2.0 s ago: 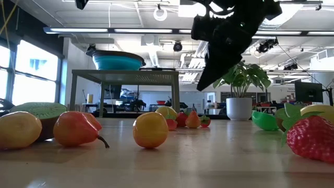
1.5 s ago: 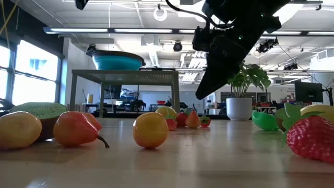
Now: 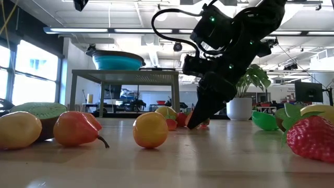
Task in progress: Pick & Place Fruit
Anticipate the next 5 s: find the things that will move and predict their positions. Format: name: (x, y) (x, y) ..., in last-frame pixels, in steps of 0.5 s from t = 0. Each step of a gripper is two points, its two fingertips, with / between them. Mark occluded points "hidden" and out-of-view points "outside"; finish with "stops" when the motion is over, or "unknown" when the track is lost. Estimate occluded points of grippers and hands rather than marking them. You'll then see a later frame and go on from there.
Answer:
small orange pear: (193, 120) (193, 120) (191, 101) (190, 32) (192, 2) stops
robot's left gripper: outside outside outside outside outside (172, 4)/outside (180, 7)/outside (180, 9)/outside (189, 17)/outside (192, 11)/outside (194, 14)/outside
robot's right gripper: (187, 125)/(190, 123) (188, 125)/(190, 124) (187, 106)/(188, 107) (182, 34)/(183, 38) (184, 2)/(186, 7) outside/(188, 4) stops

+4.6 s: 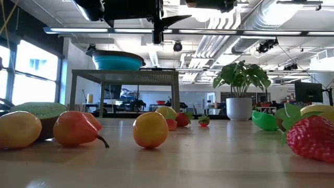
robot's left gripper: (192, 14)/outside (194, 14)/outside (197, 15)/outside (204, 5)/outside (204, 4)/outside outside outside outside outside outside outside
robot's right gripper: (186, 0)/(188, 5) outside/(188, 4) (186, 0)/(188, 5) outside/(187, 3) outside/(188, 4) outside/(188, 4) outside/(188, 4) outside/(188, 4) (188, 2)/(191, 10) outside/(205, 5) outside/(219, 7)

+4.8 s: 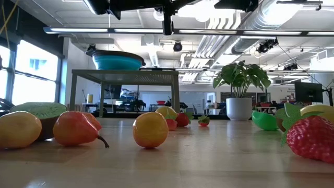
small orange pear: hidden hidden hidden (181, 10) (145, 8) (131, 24) hidden hidden hidden hidden hidden
robot's left gripper: outside outside outside (189, 16)/(190, 6) (151, 15)/(155, 9) (134, 31)/(138, 26) (125, 43)/(130, 39) (124, 49)/(129, 45) (127, 50)/(135, 45) (139, 37)/(142, 33) (146, 30)/(148, 25)
robot's right gripper: outside/(215, 7) outside/(224, 13) (243, 6)/(239, 26) (250, 19)/(242, 33) (237, 32)/(235, 41) (226, 34)/(229, 42) (220, 40)/(224, 48) (218, 43)/(221, 51) stops

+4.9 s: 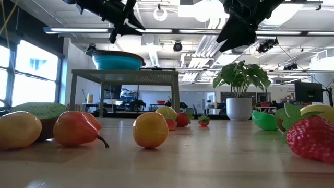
robot's left gripper: (143, 34)/(145, 30) (152, 11)/(155, 5) outside (139, 4)/outside outside (106, 7)/(107, 4) (60, 14)/(60, 14) (15, 65)/(15, 65) (7, 73)/(7, 73) (7, 78)/(6, 74) (7, 84)/(5, 69)
robot's right gripper: (217, 42)/(221, 51) (217, 42)/(221, 51) (218, 42)/(221, 51) (219, 40)/(221, 50) (217, 37)/(222, 51) (213, 49)/(220, 62) (216, 47)/(220, 60) (218, 42)/(221, 57) (213, 38)/(216, 54) stops

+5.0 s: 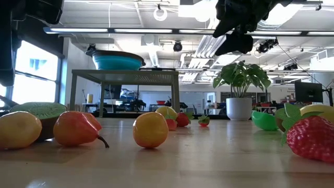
kiwi half: (39, 122) (39, 122) (39, 122) (39, 122) (47, 122) (52, 122) stops
robot's left gripper: (7, 84)/(5, 69) outside/(5, 95) outside (0, 125)/(24, 117) (30, 125)/(56, 117) (15, 128)/(38, 122) (15, 128)/(39, 121) (16, 128)/(39, 121) (14, 128)/(37, 122) (10, 129)/(33, 123) (14, 128)/(33, 123)

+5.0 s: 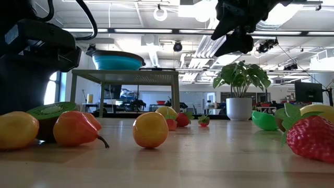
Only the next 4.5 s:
red strawberry: hidden hidden hidden (29, 74) (56, 22) hidden hidden (121, 26) (121, 42) hidden
robot's left gripper: (14, 128)/(33, 123) (23, 126)/(33, 123) (19, 126)/(28, 124) (20, 92)/(29, 87) (46, 31)/(54, 18) outside (119, 9)/(123, 2) (121, 28)/(126, 25) (117, 47)/(123, 46) (115, 60)/(121, 59)
robot's right gripper: (212, 40)/(216, 55) (212, 40)/(216, 55) (212, 40)/(216, 55) (212, 40)/(216, 55) (212, 40)/(216, 55) (210, 43)/(215, 56) (203, 38)/(210, 51) (197, 36)/(202, 47) (197, 41)/(203, 50) (200, 47)/(208, 53)

